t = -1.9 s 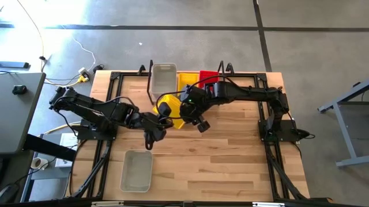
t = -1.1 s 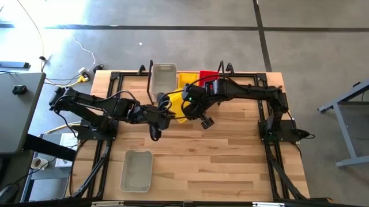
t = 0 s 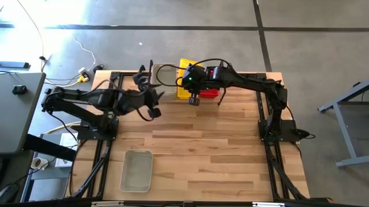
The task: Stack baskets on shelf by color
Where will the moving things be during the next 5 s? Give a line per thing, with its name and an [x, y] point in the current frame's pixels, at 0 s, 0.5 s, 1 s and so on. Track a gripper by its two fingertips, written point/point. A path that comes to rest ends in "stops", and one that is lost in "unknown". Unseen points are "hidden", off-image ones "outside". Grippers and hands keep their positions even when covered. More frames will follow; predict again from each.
yellow plastic basket: [189, 74] [189, 78] [189, 81] [190, 80] [189, 83] stops
robot's left gripper: [163, 85]/[165, 91] [155, 73]/[158, 79] [156, 73]/[159, 78] [156, 73]/[159, 79] [156, 73]/[159, 79] [155, 76]/[158, 82] [151, 111]/[152, 117] [141, 142]/[141, 148] [134, 168]/[133, 174] [130, 188]/[128, 194] [132, 190]/[131, 196]
robot's right gripper: [188, 89]/[188, 89] [188, 92]/[188, 92] [188, 94]/[188, 94] [189, 92]/[189, 92] [190, 92]/[191, 89] [188, 92]/[189, 88] [187, 88]/[188, 84] [187, 84]/[189, 79] [189, 84]/[190, 80] [189, 93]/[191, 90] [188, 98]/[190, 94]

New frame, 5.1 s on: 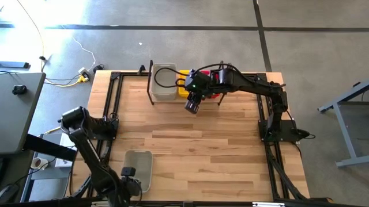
gray plastic basket: [137, 171] [137, 171] [140, 171] [146, 158] [150, 129] [154, 100] [159, 71] [162, 69] [163, 72] [164, 73] [164, 76]
robot's left gripper: [133, 190]/[131, 197] [134, 189]/[134, 194] [135, 191]/[135, 192] [141, 178]/[141, 178] [148, 148]/[148, 148] [157, 117]/[157, 117] [157, 85]/[157, 85] [160, 87]/[160, 87] [161, 89]/[161, 89] stops
robot's right gripper: [188, 98]/[190, 94] [188, 99]/[191, 95] [188, 101]/[190, 97] [193, 102]/[195, 98] [196, 91]/[198, 87] [201, 79]/[204, 75] [204, 72]/[207, 69] [205, 68]/[209, 65] stops

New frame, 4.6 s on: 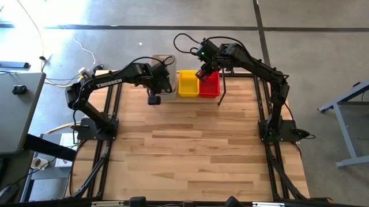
robot's left gripper: [161, 90]/[161, 90] [161, 88]/[161, 92] [161, 84]/[161, 89] [151, 91]/[152, 96] [143, 99]/[144, 104] [145, 105]/[146, 110] [148, 107]/[149, 112] stops
robot's right gripper: [205, 69]/[208, 66] [205, 69]/[208, 66] [203, 73]/[206, 70] [200, 91]/[203, 87] [193, 109]/[195, 106] [202, 107]/[205, 104] [225, 100]/[227, 97] [236, 105]/[237, 102] [232, 114]/[232, 110] stops

